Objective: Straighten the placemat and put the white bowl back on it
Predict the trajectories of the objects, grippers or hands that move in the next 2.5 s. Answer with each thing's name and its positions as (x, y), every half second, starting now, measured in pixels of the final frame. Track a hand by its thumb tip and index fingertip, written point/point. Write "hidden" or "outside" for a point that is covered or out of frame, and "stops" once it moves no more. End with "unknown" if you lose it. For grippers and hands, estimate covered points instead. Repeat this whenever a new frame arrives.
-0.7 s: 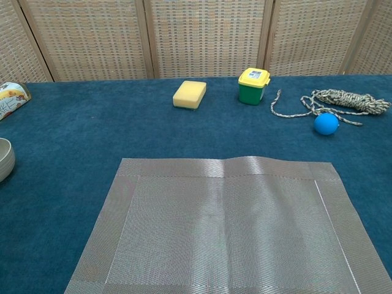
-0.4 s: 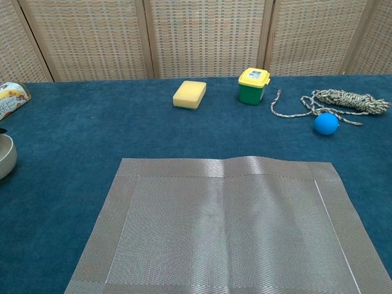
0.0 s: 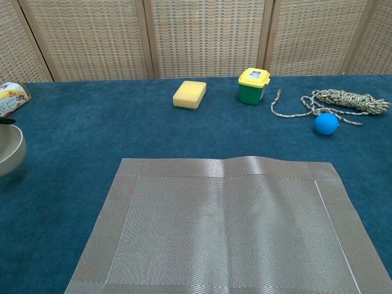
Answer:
white bowl: (0, 150) (71, 136) (184, 178) (230, 204) (224, 201) (224, 201)
five-fingered robot hand: outside (71, 168)/(64, 155) (167, 209)/(164, 199) (207, 233)/(216, 219) (170, 224)/(227, 157) outside

